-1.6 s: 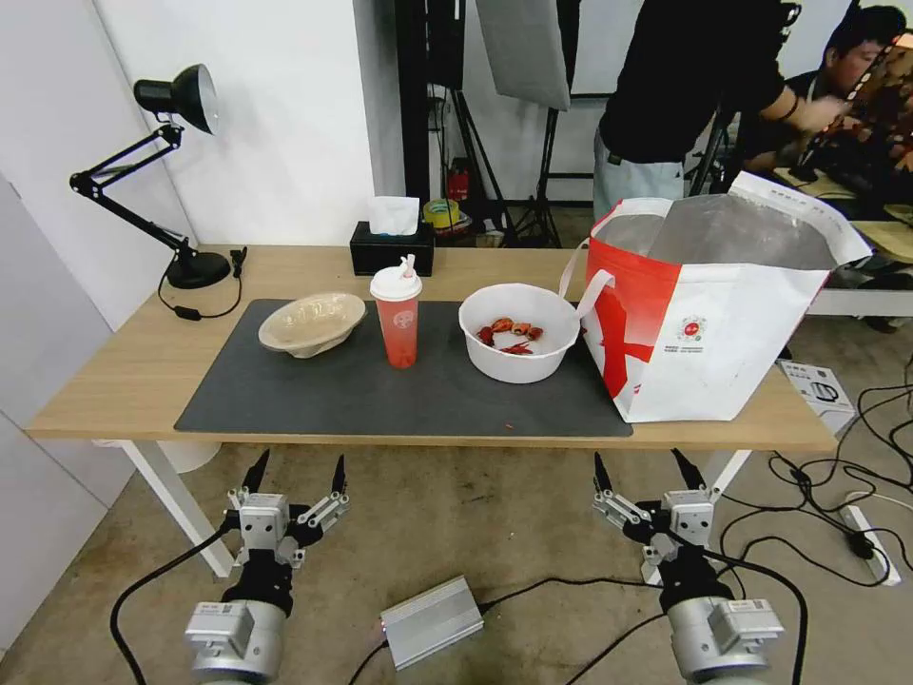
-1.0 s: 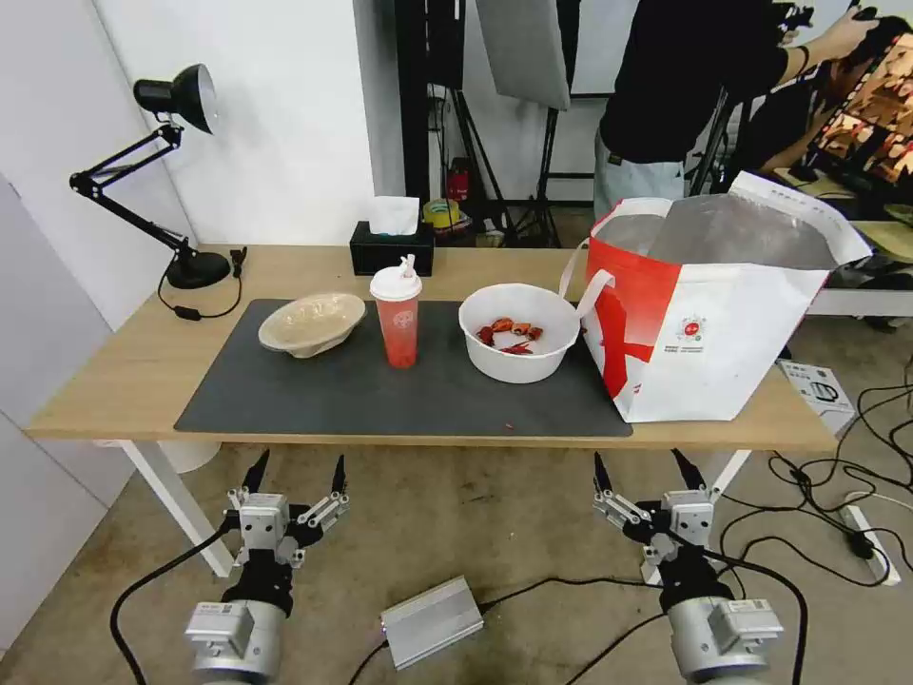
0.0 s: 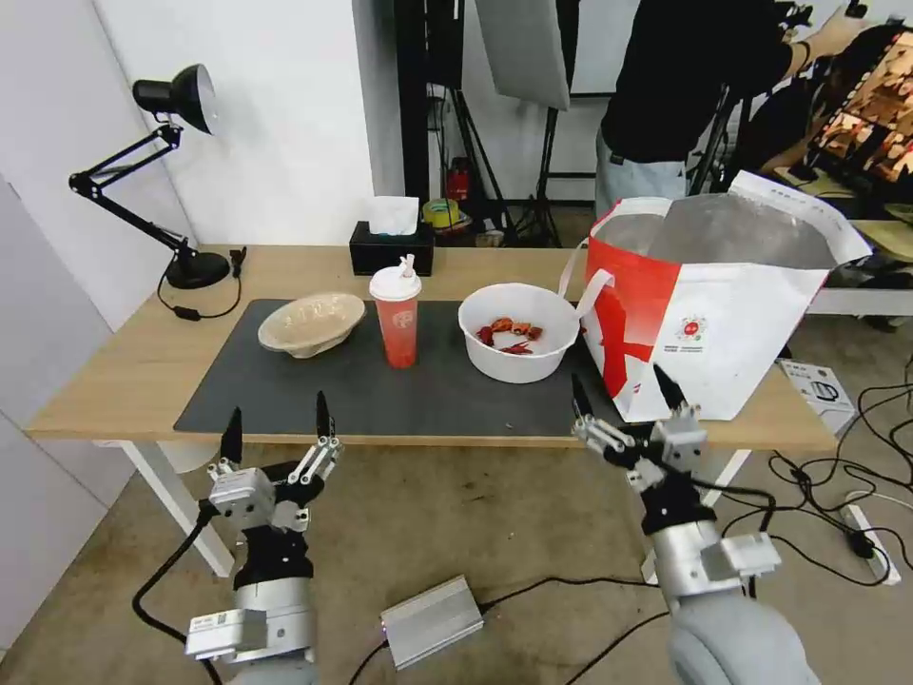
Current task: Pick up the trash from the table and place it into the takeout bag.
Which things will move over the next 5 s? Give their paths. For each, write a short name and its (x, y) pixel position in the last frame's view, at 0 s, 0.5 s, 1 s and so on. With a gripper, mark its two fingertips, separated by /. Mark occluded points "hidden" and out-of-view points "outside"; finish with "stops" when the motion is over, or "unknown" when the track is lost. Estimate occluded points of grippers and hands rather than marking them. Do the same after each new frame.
robot's left gripper: (242, 419)/(327, 402) (235, 420)/(321, 401) (257, 441)/(339, 427) (253, 439)/(334, 425) (249, 440)/(331, 426) (245, 439)/(327, 425) (273, 443)/(353, 431) stops
robot's right gripper: (658, 380)/(579, 389) (623, 371)/(546, 389) (614, 354)/(541, 384) (606, 313)/(537, 349) (565, 283)/(508, 327) (545, 285)/(502, 331) (547, 300)/(512, 343) (533, 294)/(505, 339) (525, 285)/(498, 329) (518, 290)/(490, 333) (508, 307)/(476, 344)

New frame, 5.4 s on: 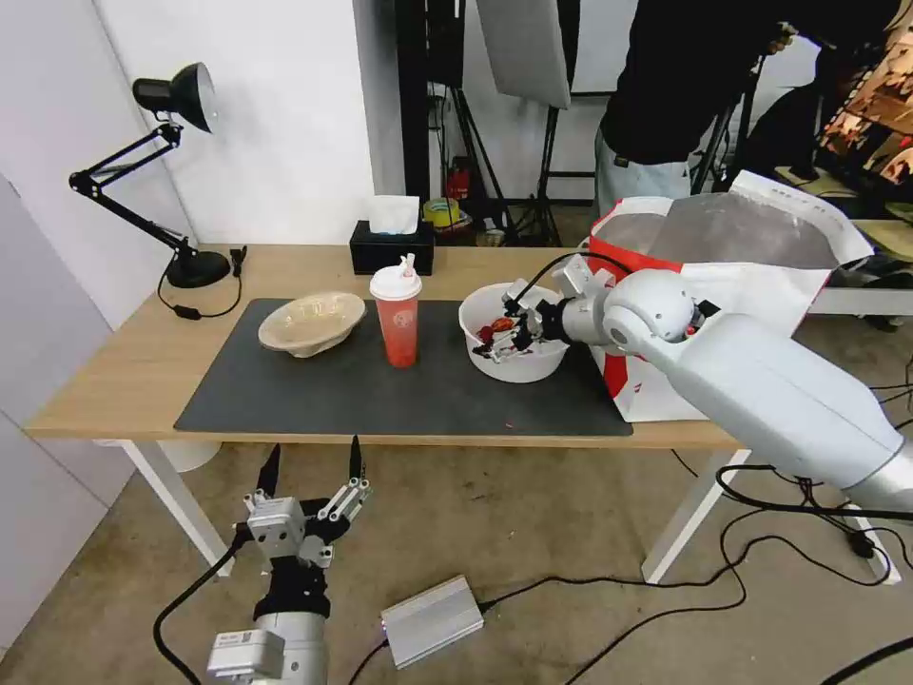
white plastic bowl with food scraps: (518, 332) (518, 332) (518, 332) (518, 332) (518, 332) (518, 332) (518, 332) (520, 329) (531, 325) (534, 325) (538, 311)
robot's left gripper: (276, 452)/(357, 440) (286, 451)/(366, 440) (282, 452)/(362, 439) (285, 453)/(364, 441) (290, 455)/(368, 443) (299, 454)/(378, 443) (303, 456)/(381, 445) (316, 458)/(392, 448) (325, 459)/(400, 450) stops
robot's right gripper: (508, 315)/(475, 351) (509, 330)/(478, 367) (503, 337)/(473, 378) (500, 342)/(471, 383) (515, 334)/(483, 372) (522, 333)/(490, 370) (522, 335)/(490, 370) (514, 340)/(493, 363) (500, 350)/(497, 352) (496, 346)/(496, 346) (500, 327)/(500, 327)

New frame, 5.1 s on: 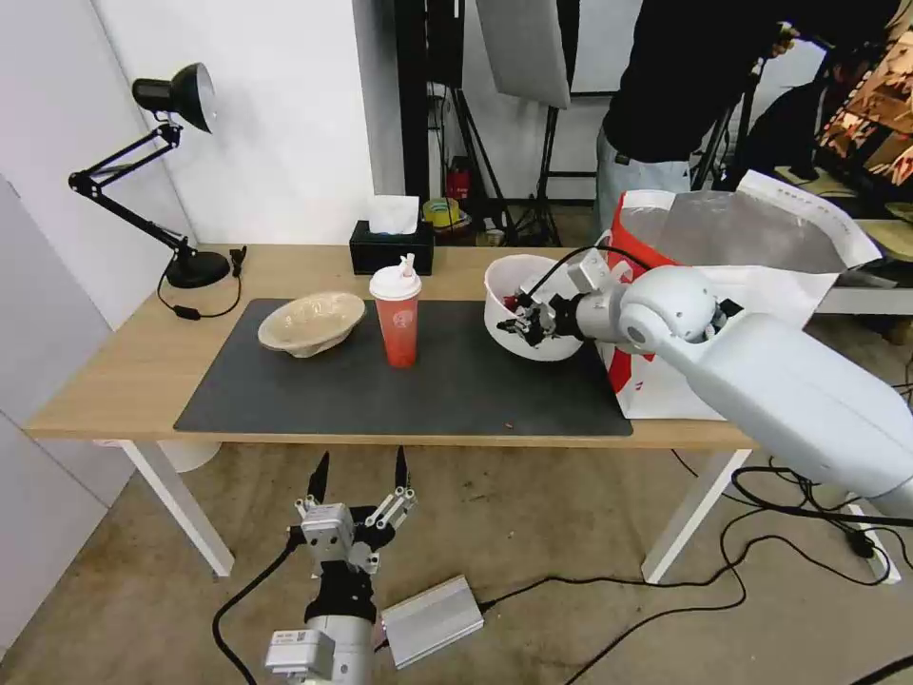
white plastic bowl with food scraps: (539, 307) (529, 276) (520, 248) (522, 221) (531, 190) (533, 167) (530, 152) (529, 138) (542, 127) (550, 113) (554, 106)
robot's right gripper: (500, 326)/(500, 326) (488, 300)/(488, 300) (478, 269)/(477, 269) (476, 232)/(476, 232) (488, 204)/(488, 204) (483, 170)/(482, 170) (471, 155)/(471, 155) (479, 149)/(478, 149) (492, 138)/(492, 138) (497, 123)/(497, 124) (501, 112)/(501, 112)

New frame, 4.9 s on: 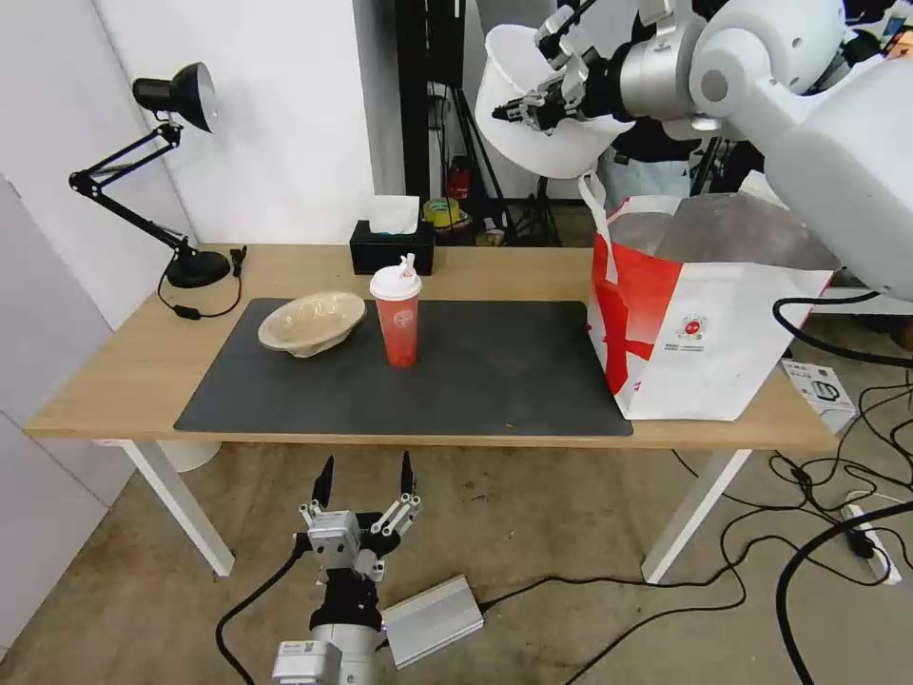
white plastic bowl with food scraps: (551, 103) (570, 119) (594, 138) (631, 137) (677, 152) (691, 183) (698, 217) (699, 226) (697, 229) (690, 233) hidden
robot's left gripper: (333, 463)/(411, 456) (335, 465)/(412, 458) (334, 465)/(411, 458) (337, 469)/(413, 462) (341, 471)/(417, 465) (342, 474)/(418, 469) stops
robot's right gripper: (498, 112)/(498, 112) (517, 126)/(517, 126) (541, 152)/(540, 152) (576, 142)/(575, 142) (629, 157)/(629, 157) (654, 195)/(654, 195) (654, 227)/(654, 227) (652, 222)/(652, 222) (659, 213)/(658, 213) (659, 206)/(655, 205) (697, 199)/(657, 197)

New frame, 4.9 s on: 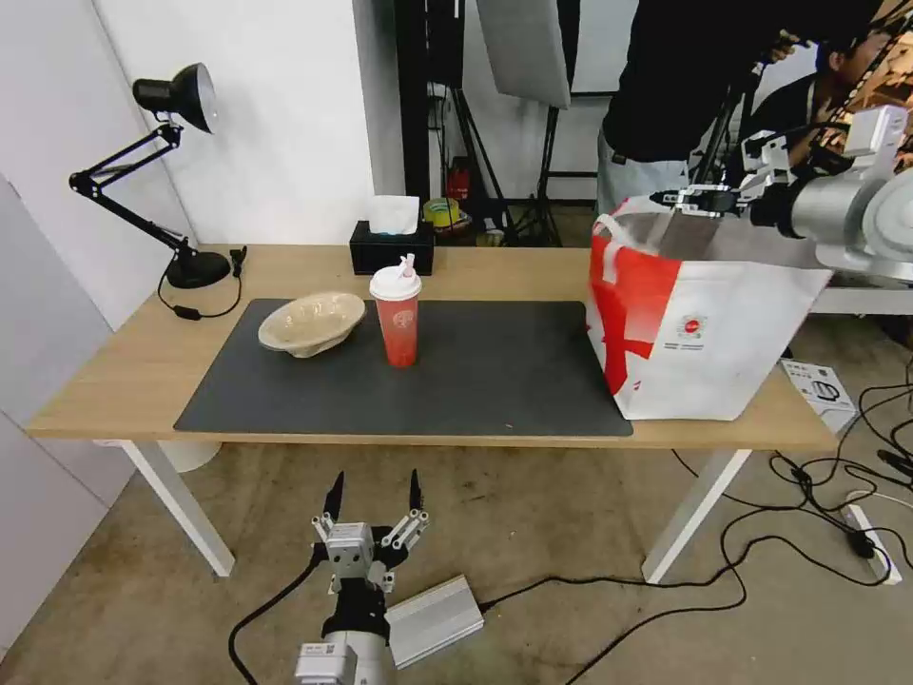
robot's left gripper: (345, 478)/(420, 474) (342, 478)/(418, 474) (338, 476)/(415, 472) (334, 472)/(412, 467) (331, 469)/(410, 463) (328, 468)/(408, 461) (329, 467)/(408, 460) (330, 467)/(408, 460) (326, 458)/(407, 452) stops
robot's right gripper: (686, 198)/(655, 195) (716, 197)/(661, 197) (711, 185)/(656, 188) (685, 165)/(616, 175) (694, 224)/(610, 235) (666, 331)/(581, 346) (643, 409)/(562, 425) (636, 452)/(557, 464) (636, 457)/(557, 467) (632, 452)/(551, 464) (621, 426)/(541, 442)

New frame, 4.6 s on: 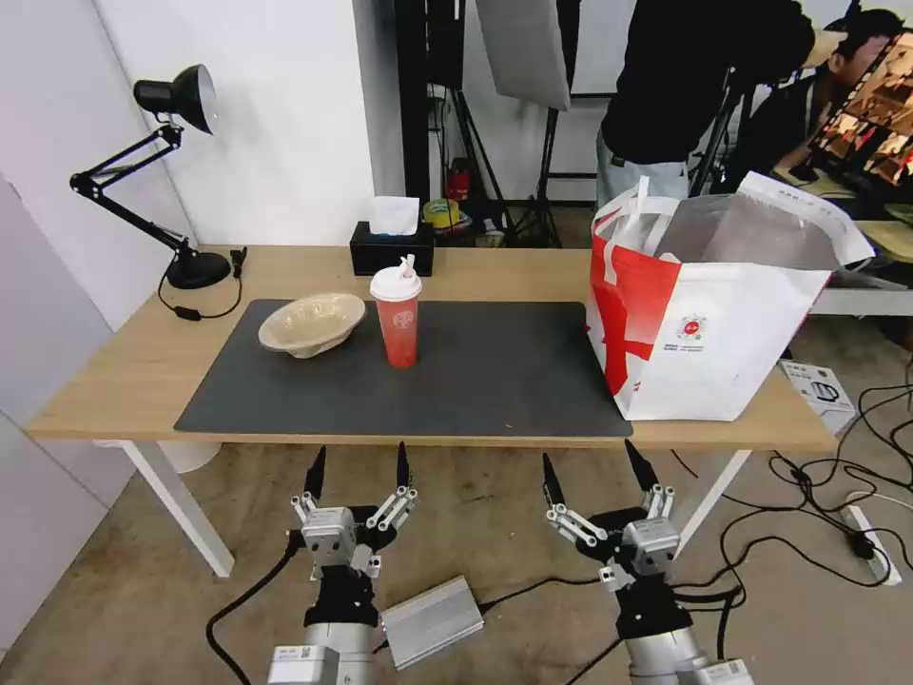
robot's left gripper: (325, 453)/(406, 447) (325, 453)/(405, 445) (317, 454)/(397, 446) (302, 456)/(383, 447) (311, 462)/(391, 453) (309, 464)/(389, 456) stops
robot's right gripper: (629, 446)/(548, 459) (612, 419)/(534, 438) (543, 372)/(474, 409) (474, 336)/(411, 380) (457, 322)/(397, 354) (463, 315)/(404, 335) (449, 311)/(391, 328) (436, 317)/(382, 332) (432, 310)/(380, 324) (429, 305)/(378, 319) (420, 301)/(370, 314)

